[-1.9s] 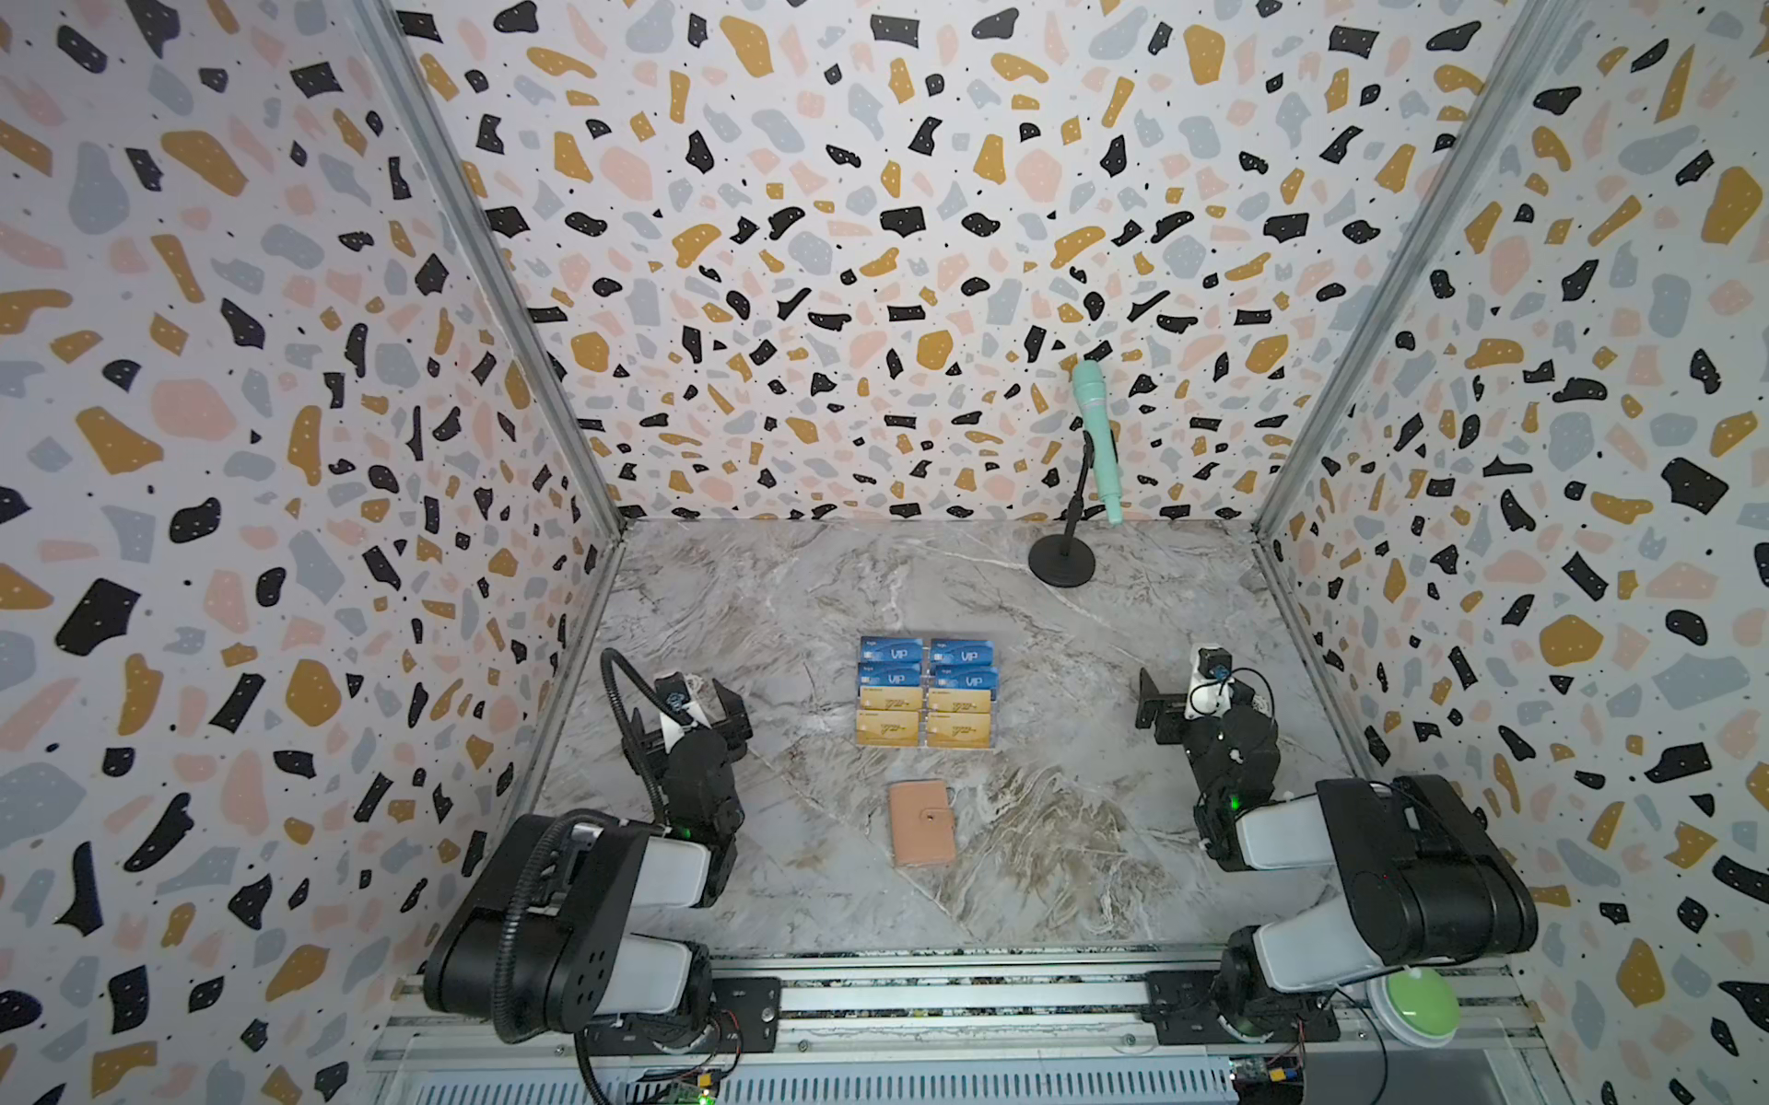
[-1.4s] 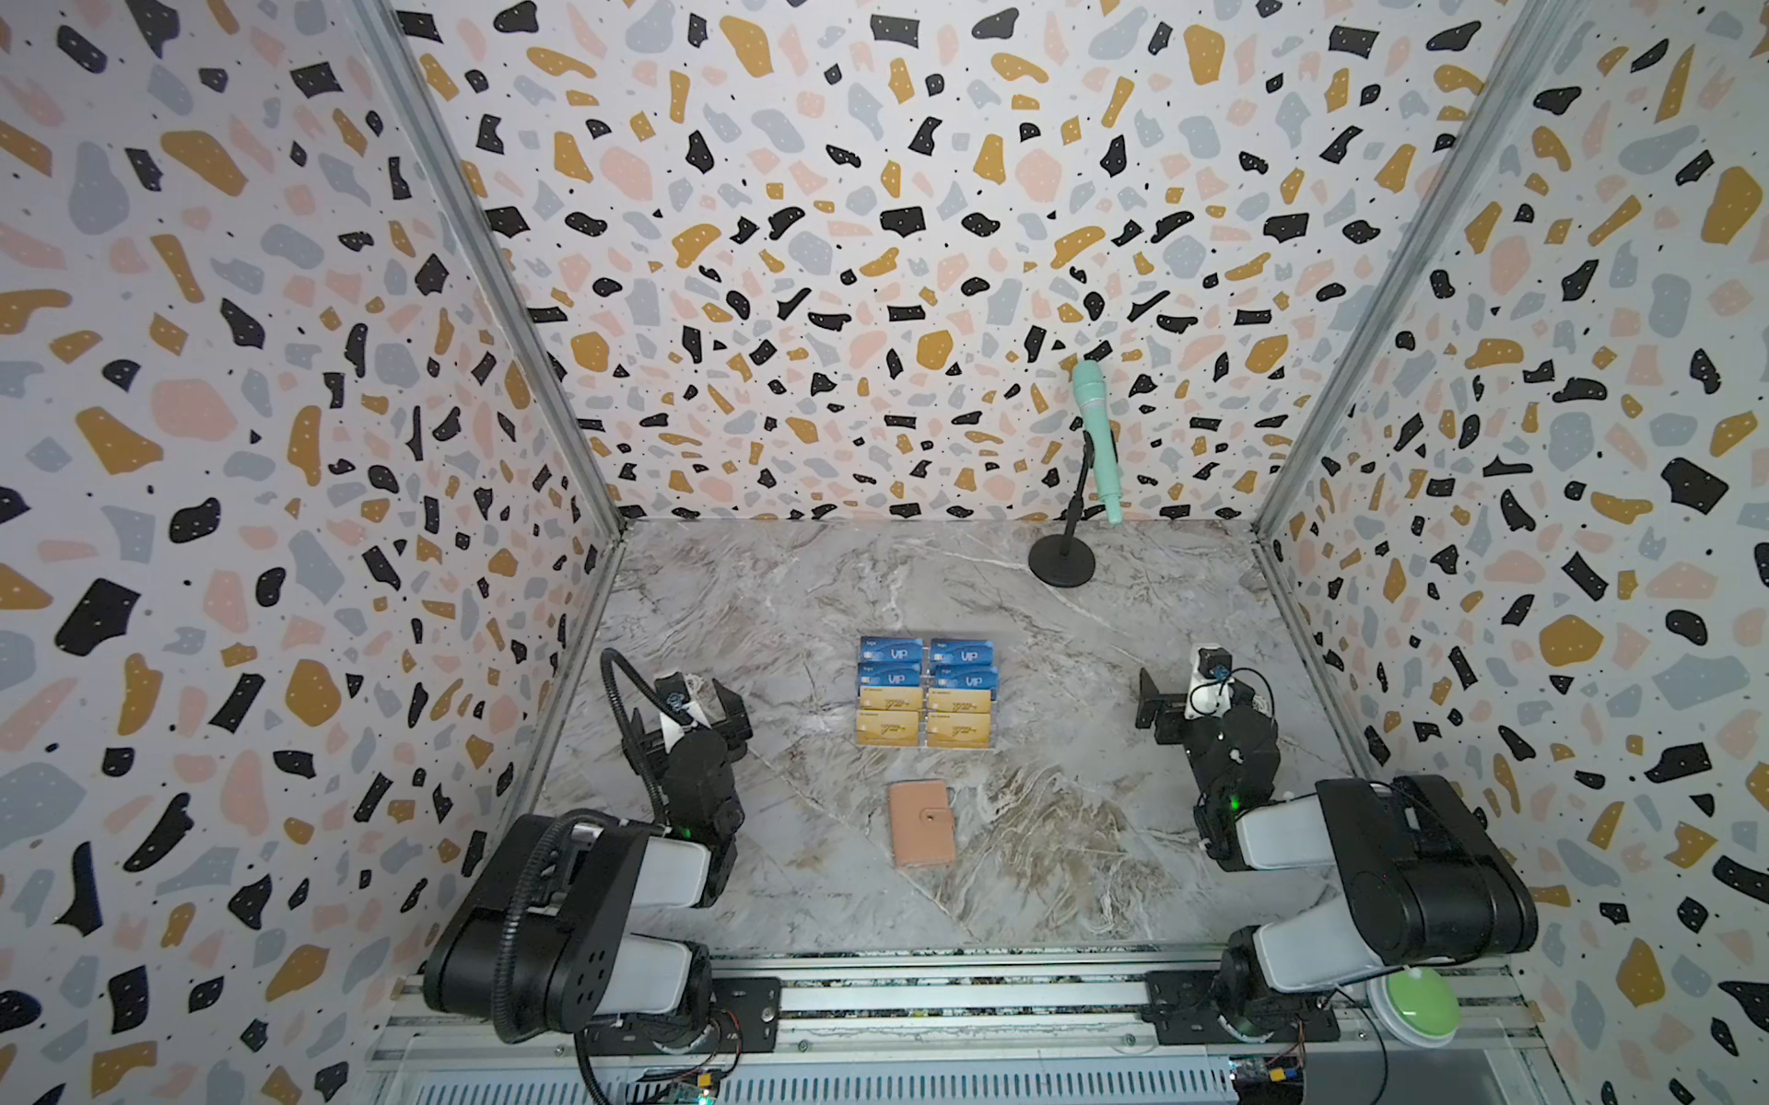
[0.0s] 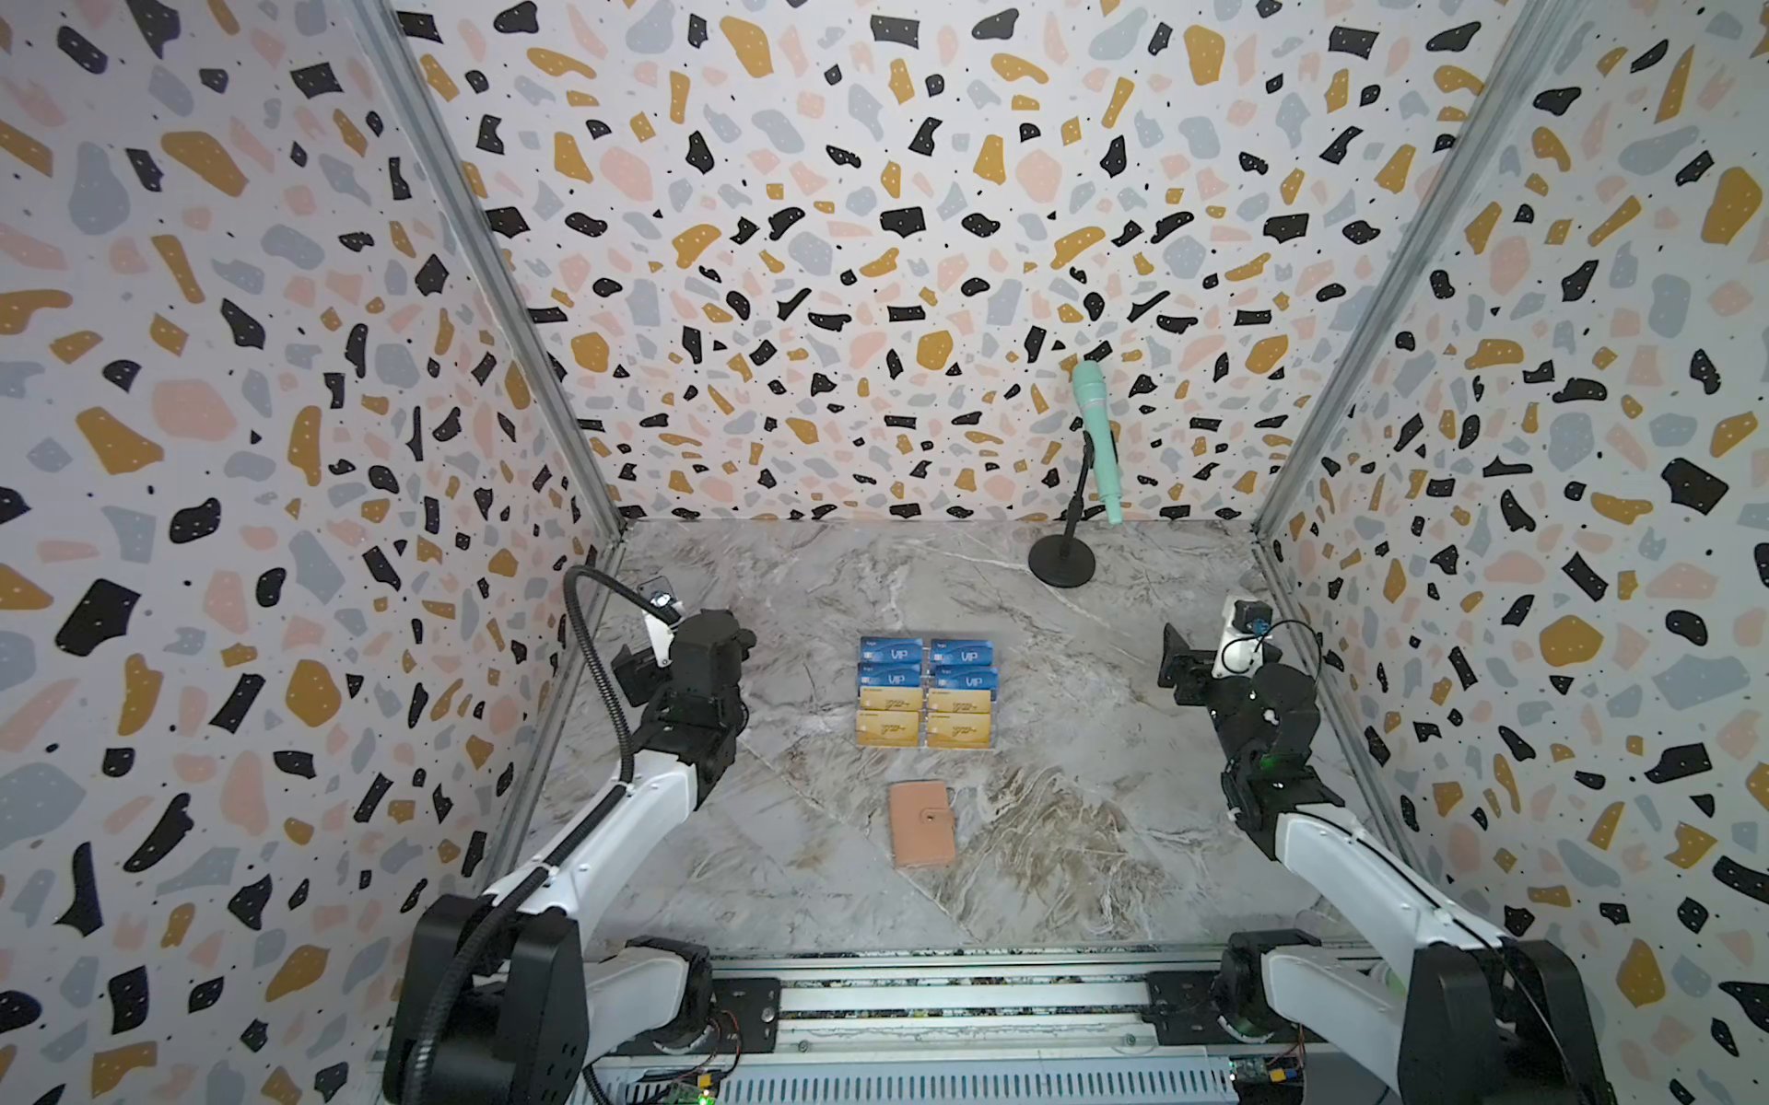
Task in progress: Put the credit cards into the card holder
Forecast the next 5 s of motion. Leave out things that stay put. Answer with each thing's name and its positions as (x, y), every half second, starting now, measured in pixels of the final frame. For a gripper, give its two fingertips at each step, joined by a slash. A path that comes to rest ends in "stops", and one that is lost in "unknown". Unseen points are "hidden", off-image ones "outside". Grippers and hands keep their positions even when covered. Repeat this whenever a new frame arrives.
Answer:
robot's left gripper: (631, 647)/(703, 615) (727, 678)/(784, 667) (819, 747)/(858, 743) (863, 802)/(895, 796) (873, 810)/(903, 802) (878, 823)/(907, 813) (894, 817)/(916, 807) (910, 807)/(920, 802) (913, 807)/(917, 805) (918, 787)/(922, 785) (926, 779)/(930, 778)
robot's right gripper: (1172, 625)/(1236, 626) (1078, 676)/(1110, 671) (981, 785)/(1001, 778) (935, 819)/(951, 812) (936, 832)/(950, 825) (943, 831)/(956, 826) (944, 826)/(953, 823) (943, 825)/(952, 822) (943, 824)/(952, 822) (946, 796)/(963, 790) (935, 783)/(956, 775)

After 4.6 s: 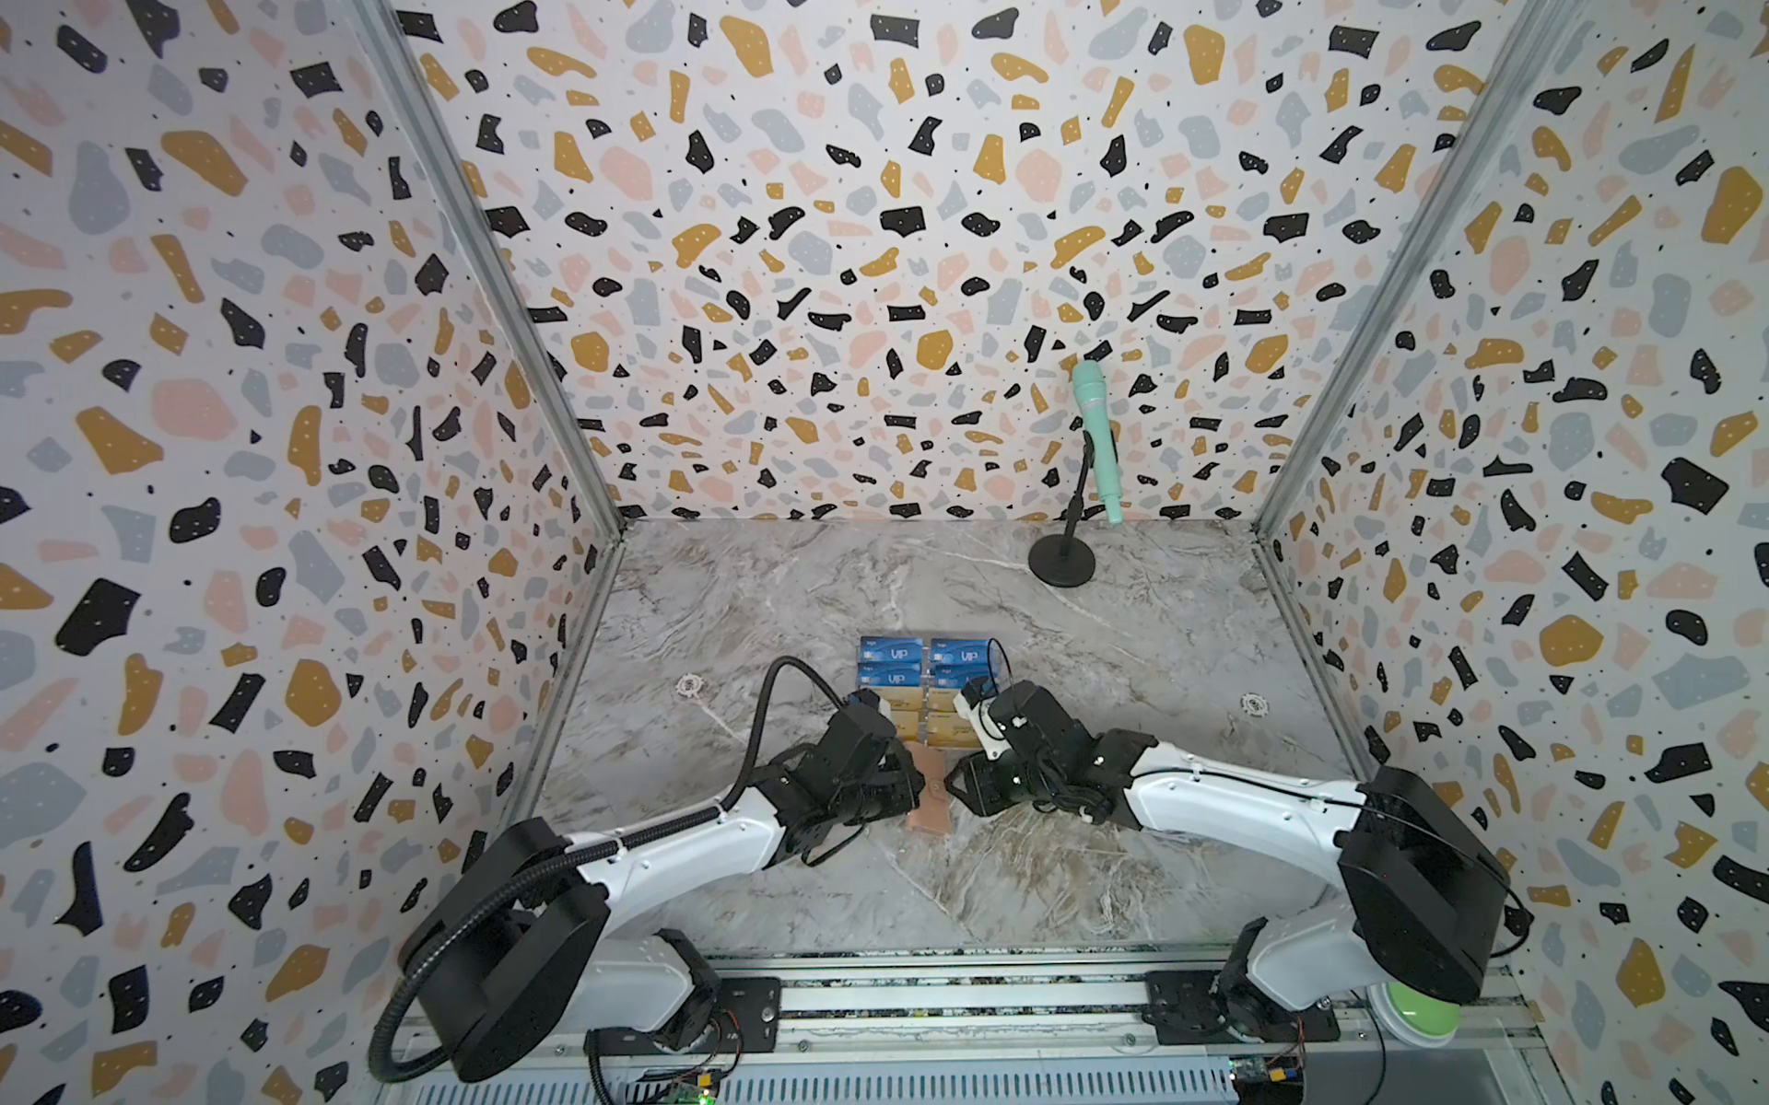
tan leather card holder: (932, 793) (934, 790) (936, 790) (938, 790) (940, 790) (952, 786) (965, 782) (975, 779) stops
robot's left gripper: (919, 783)/(923, 782) (926, 780)/(931, 779) (923, 783)/(928, 781) (926, 780)/(930, 778) (930, 778)/(935, 777) (939, 788)/(943, 787) (953, 781)/(956, 780) (965, 771)/(968, 769) stops
robot's right gripper: (944, 783)/(963, 777) (932, 784)/(955, 777) (932, 787)/(954, 778) (937, 779)/(943, 777) (955, 771)/(955, 771) (982, 776)/(999, 772) (990, 788)/(1001, 783) (1017, 797)/(1019, 793) (1015, 797)/(1013, 793) stops

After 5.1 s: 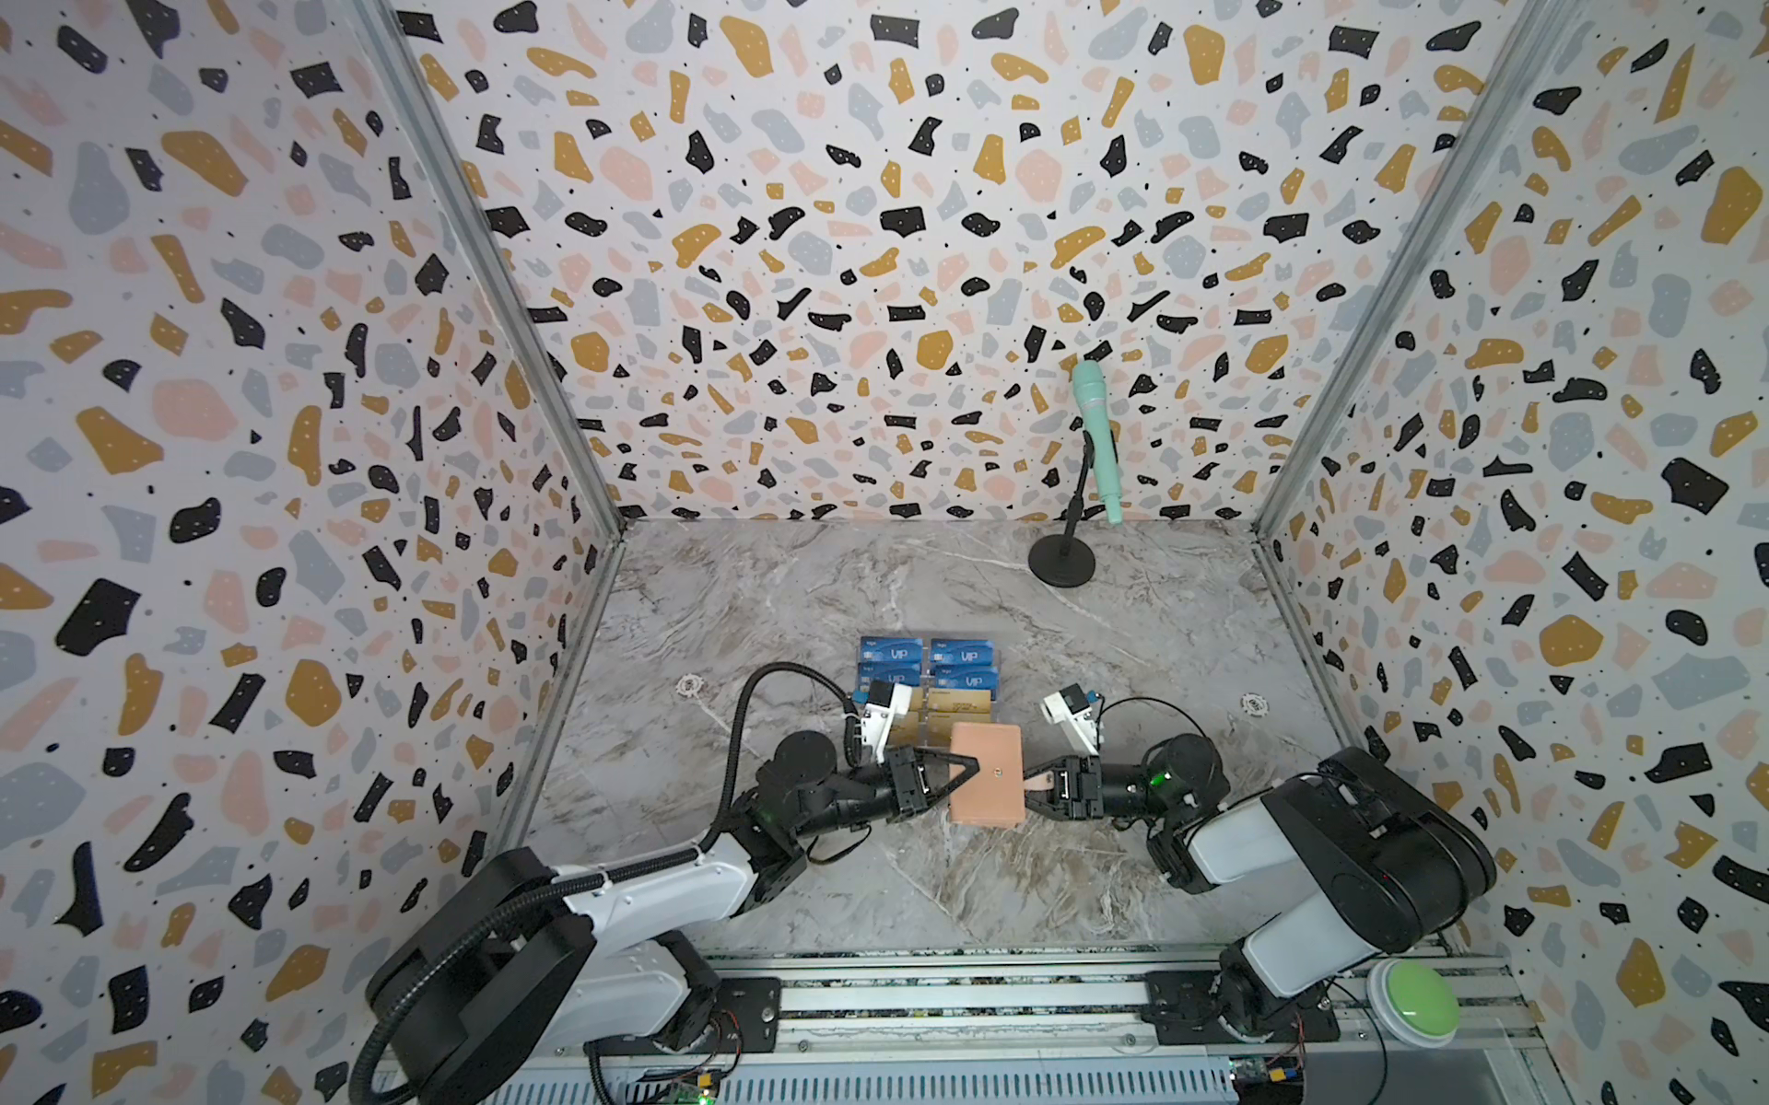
robot's left gripper: (976, 770)/(977, 769) (976, 768)/(978, 767) (976, 768)/(978, 767) (976, 769)/(978, 768) (976, 770)/(978, 769) (976, 762)/(984, 757) (928, 705)/(959, 697) (967, 723)/(1011, 731) (960, 723)/(999, 734) (954, 716)/(992, 728) (957, 731)/(1009, 748)
robot's right gripper: (1005, 796)/(1002, 796) (1015, 792)/(1009, 793) (1022, 791)/(1013, 793) (1011, 796)/(1003, 798) (1003, 797)/(999, 797) (1001, 795)/(1000, 795) (992, 783)/(991, 783) (981, 769)/(980, 770) stops

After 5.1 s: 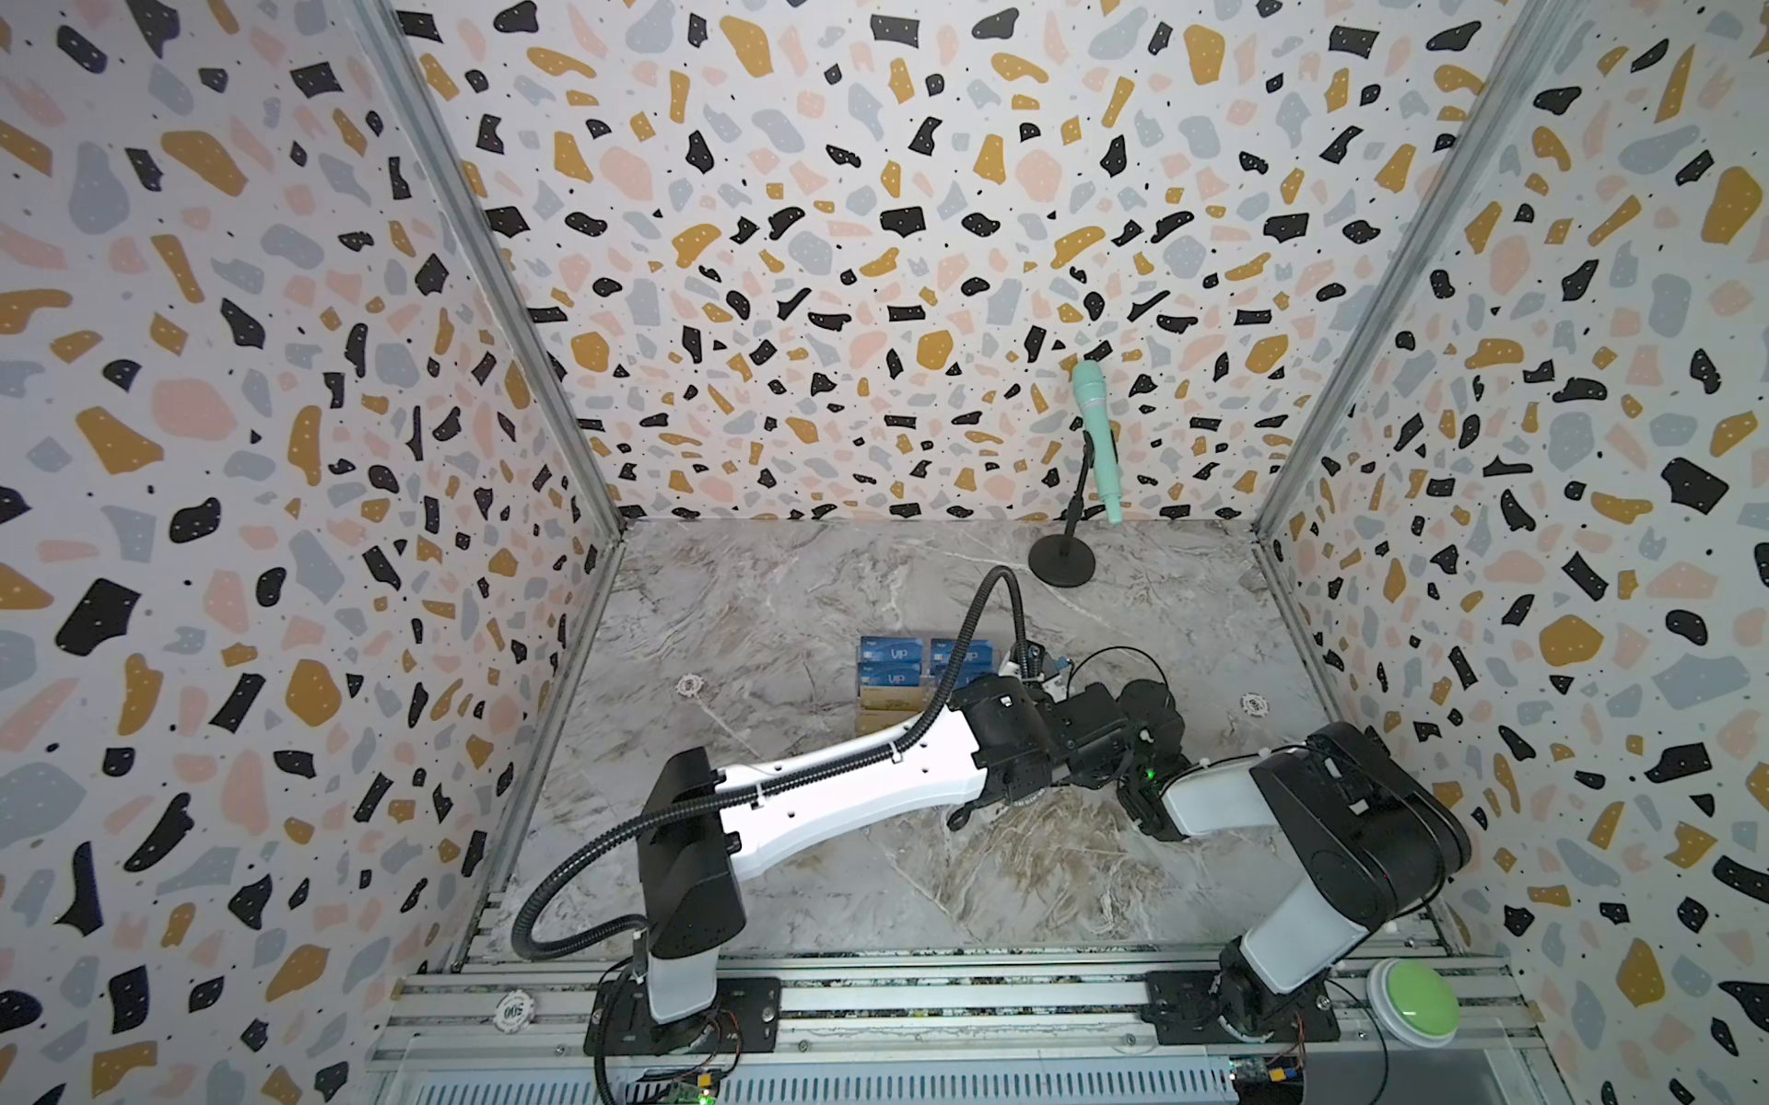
tan leather card holder: hidden hidden hidden (982, 753) (997, 775) (984, 800) (967, 820) (956, 829) stops
robot's left gripper: (958, 733)/(1008, 749) (945, 730)/(978, 740) (924, 736)/(931, 738) (932, 744)/(937, 744) (957, 770)/(961, 769) (955, 811)/(959, 810) (934, 819)/(937, 819) (903, 830)/(926, 829) (898, 762)/(922, 762) (916, 833)/(926, 833) (910, 835)/(922, 835)
robot's right gripper: (980, 762)/(979, 762) (983, 758)/(983, 758) (985, 758)/(985, 757) (987, 760)/(987, 759) (1021, 752)/(1028, 749) (1030, 761)/(1044, 759) (979, 808)/(988, 804) (977, 821)/(983, 819) stops

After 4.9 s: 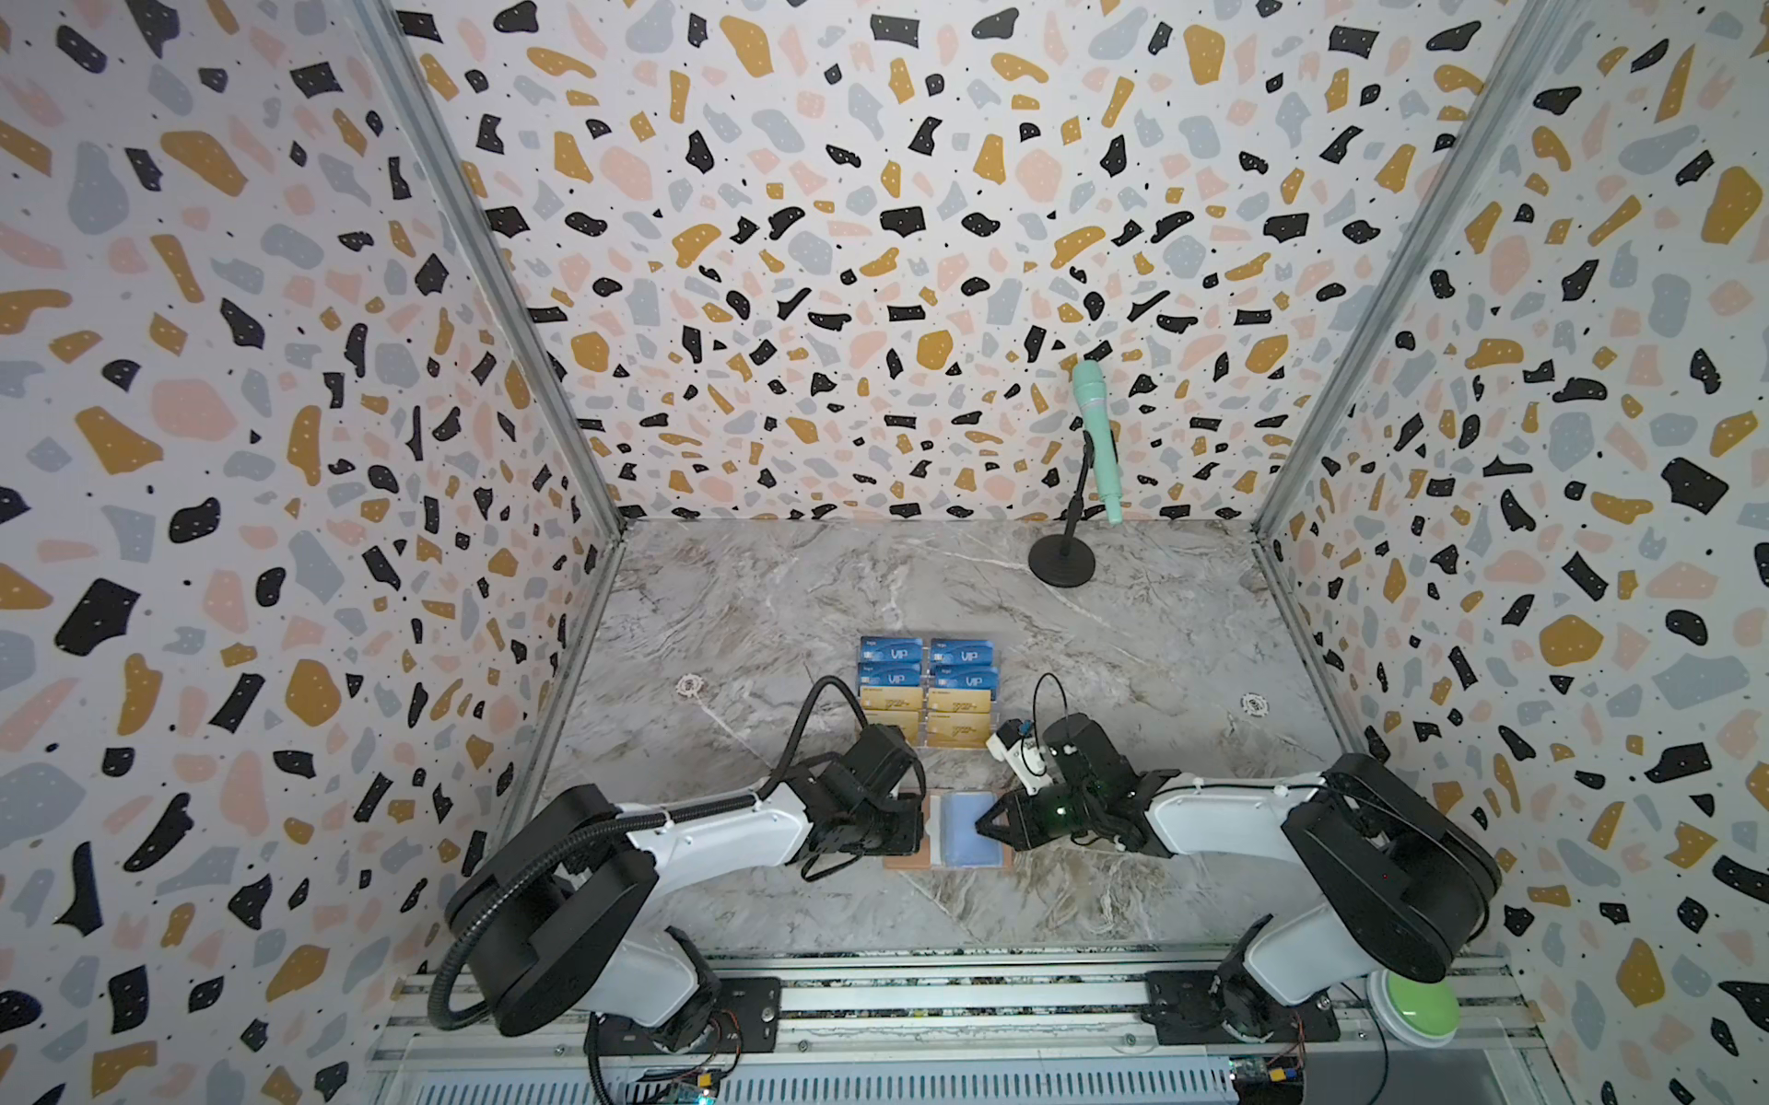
robot's left gripper: (911, 834)/(922, 834) (910, 834)/(927, 833) (930, 797)/(951, 796) (924, 792)/(946, 792) (912, 820)/(932, 817) (943, 826)/(960, 823) (954, 832)/(970, 828) stops
robot's right gripper: (977, 826)/(981, 824) (978, 825)/(982, 824) (969, 806)/(973, 805) (962, 785)/(968, 783) (965, 800)/(972, 797) (969, 820)/(974, 818) (981, 823)/(984, 822) stops

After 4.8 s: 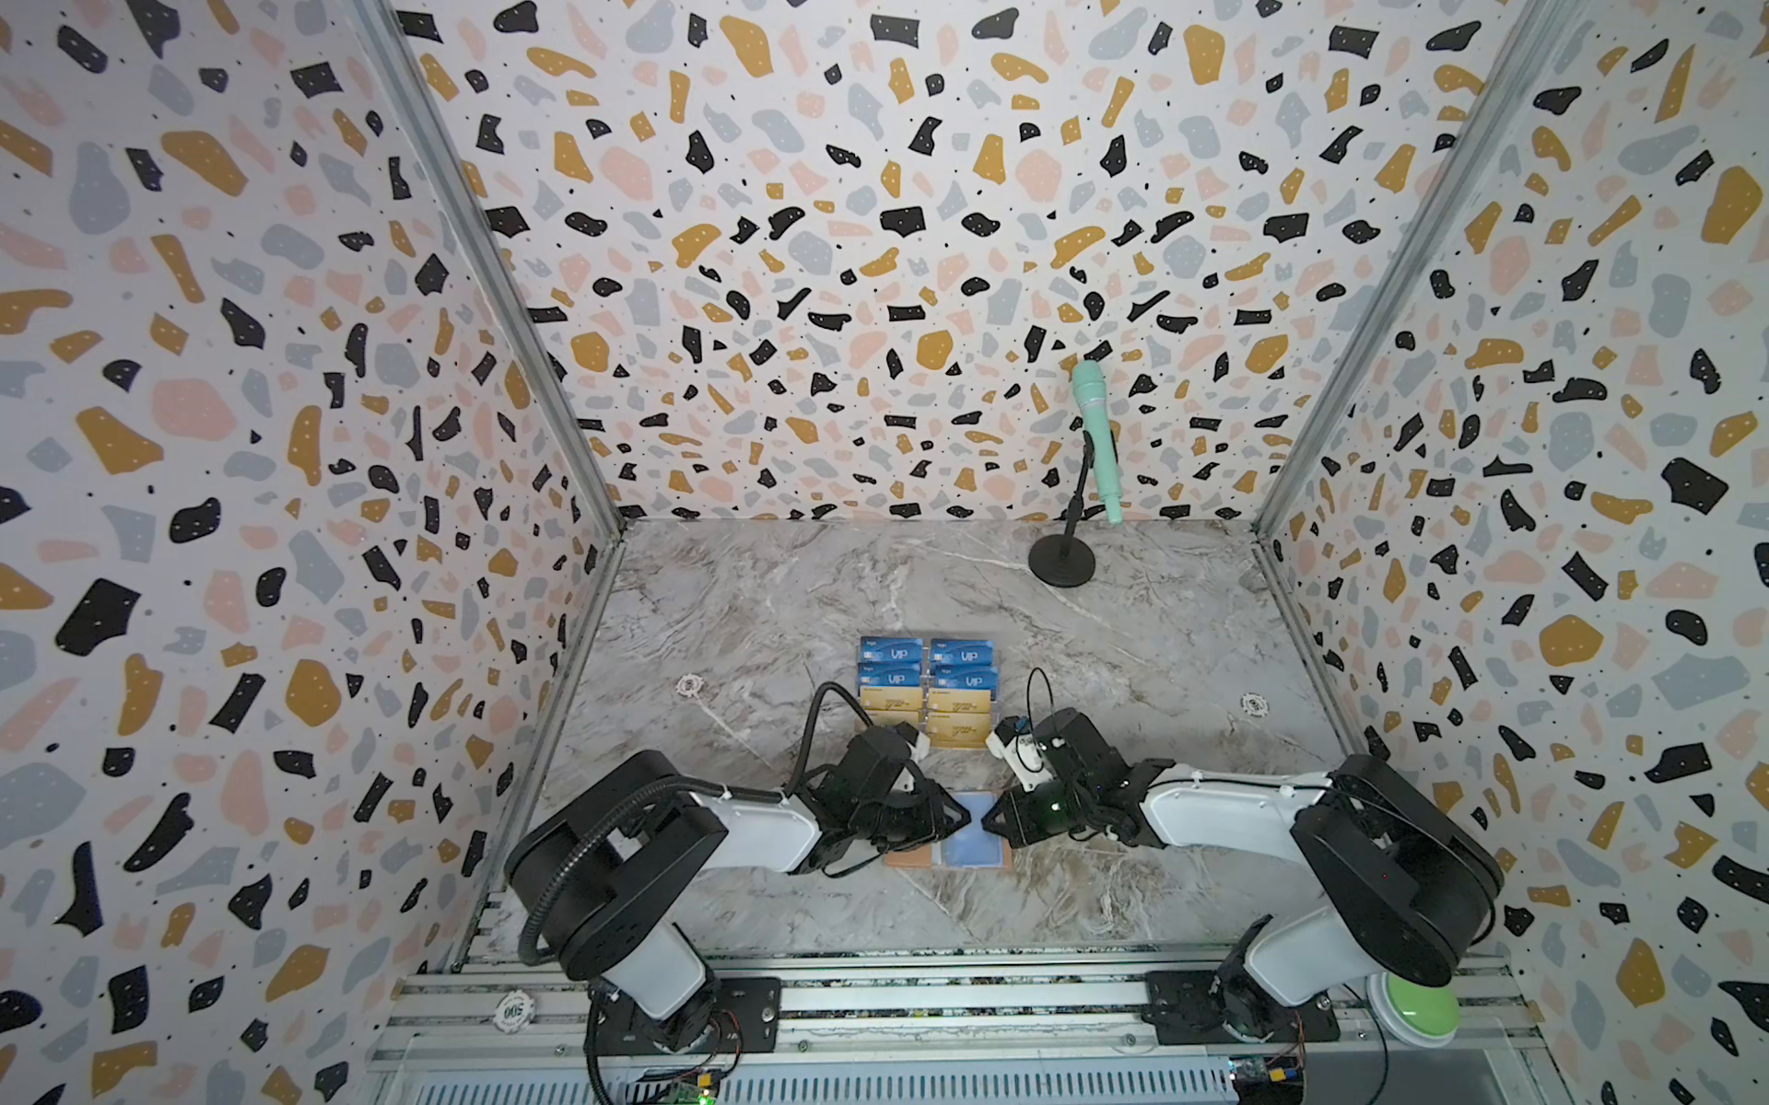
robot's left gripper: (955, 826)/(970, 820) (961, 831)/(975, 824) (967, 829)/(972, 827) (967, 826)/(967, 826) (965, 828)/(965, 828) (961, 831)/(962, 831) (953, 833)/(972, 824) (909, 826)/(936, 820) (893, 811)/(914, 806) (898, 846)/(917, 841) (896, 810)/(917, 804)
robot's right gripper: (984, 821)/(984, 821) (983, 821)/(984, 821) (983, 822)/(984, 821) (991, 807)/(992, 807) (999, 804)/(1000, 804) (985, 822)/(986, 822) (974, 827)/(975, 827) (950, 831)/(951, 831) (933, 838)/(933, 837) (925, 797)/(927, 797) (935, 687)/(942, 683)

